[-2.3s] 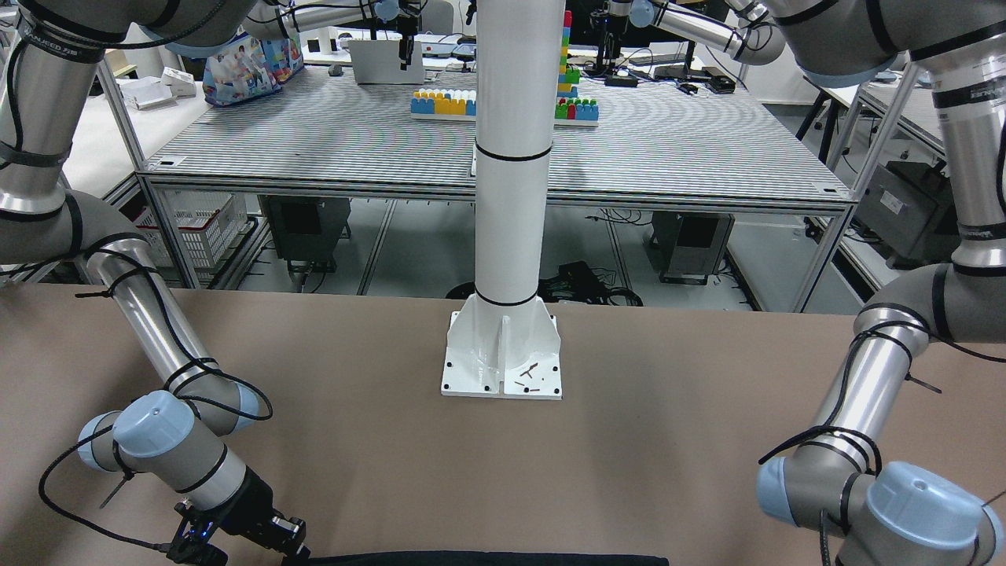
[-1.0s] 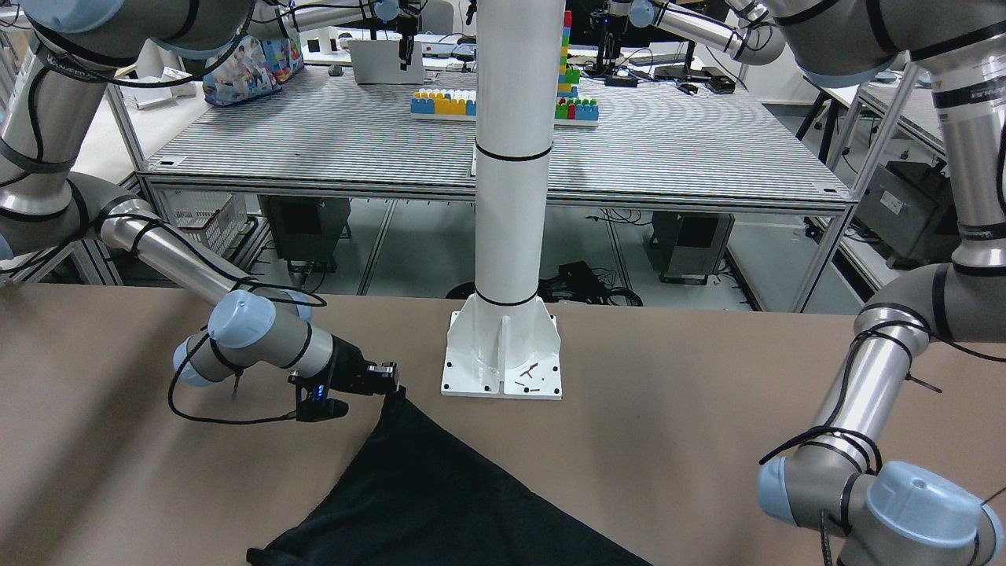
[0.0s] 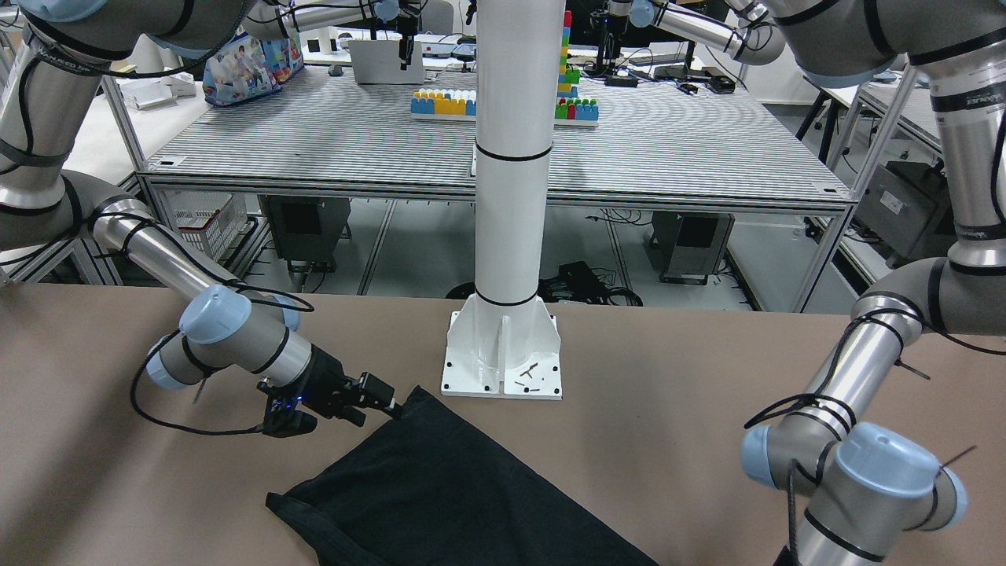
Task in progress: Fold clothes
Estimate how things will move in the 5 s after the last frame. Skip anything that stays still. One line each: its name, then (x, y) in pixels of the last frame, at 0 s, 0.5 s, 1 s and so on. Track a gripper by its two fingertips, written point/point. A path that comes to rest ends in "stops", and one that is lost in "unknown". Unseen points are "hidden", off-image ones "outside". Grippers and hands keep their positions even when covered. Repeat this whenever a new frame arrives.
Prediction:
black garment: (446, 498) (446, 498) (446, 498) (446, 498) (446, 498) (446, 499) (444, 500) (445, 502) (459, 510) (468, 515) (470, 517)
left gripper: (399, 412)/(363, 421) (346, 463)/(307, 471) (334, 472)/(296, 481) (330, 475)/(292, 484) (330, 475)/(292, 484) (328, 474)/(291, 485) (324, 474)/(288, 485) (321, 474)/(286, 486) (322, 479)/(283, 486) (322, 484)/(281, 488) (322, 488)/(280, 494)
right gripper: outside outside (641, 553)/(684, 563) (644, 555)/(676, 563) (647, 558)/(664, 564) (649, 560)/(657, 564) outside outside outside outside outside

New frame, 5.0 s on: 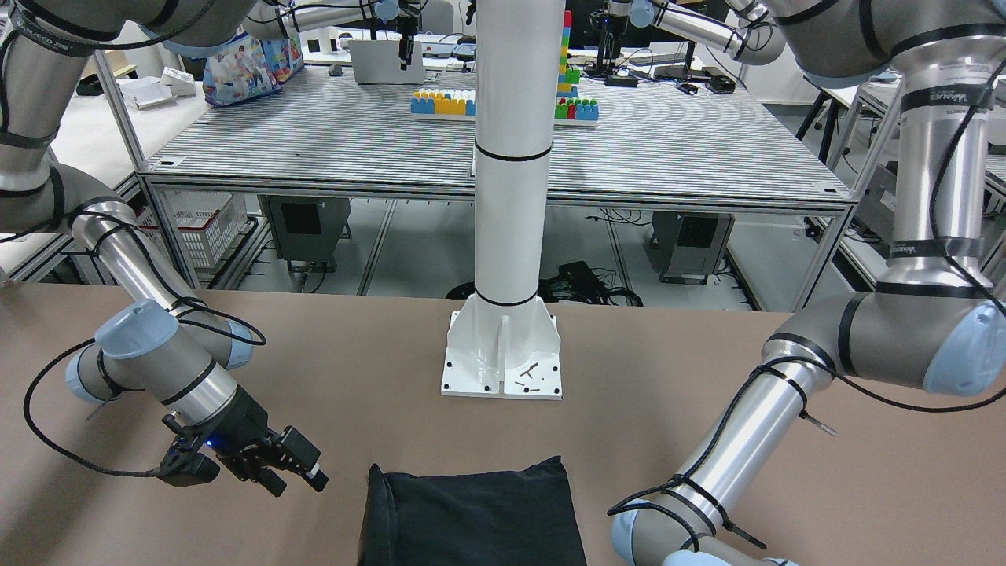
left gripper: (322, 487)/(280, 494) (337, 502)/(286, 512) outside outside outside outside outside outside outside outside outside

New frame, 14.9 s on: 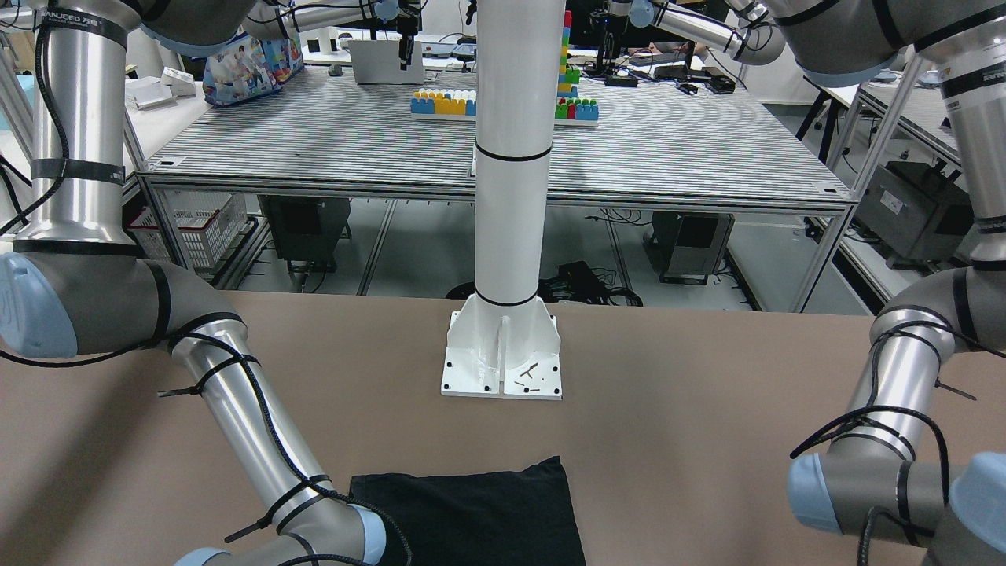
left gripper: outside outside outside outside outside outside outside outside (405, 506)/(357, 512) (418, 478)/(373, 484) (413, 492)/(368, 496)

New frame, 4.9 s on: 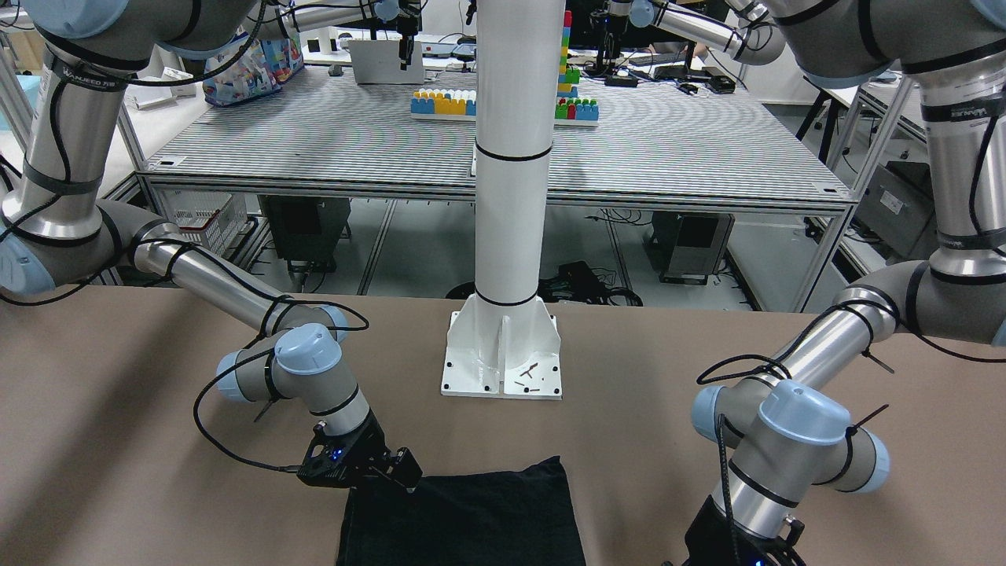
black garment: (464, 517) (464, 517) (468, 518) (479, 519) (487, 520) stops
left gripper: (413, 489)/(368, 494) (413, 500)/(371, 503) (415, 508)/(380, 510) (420, 508)/(402, 512) (425, 505)/(418, 510) (431, 499)/(424, 504) (437, 493)/(430, 498) stops
right gripper: outside outside outside outside outside outside (558, 457)/(594, 461) (559, 453)/(595, 456) (556, 456)/(590, 459) (550, 463)/(580, 466) (554, 463)/(573, 466)

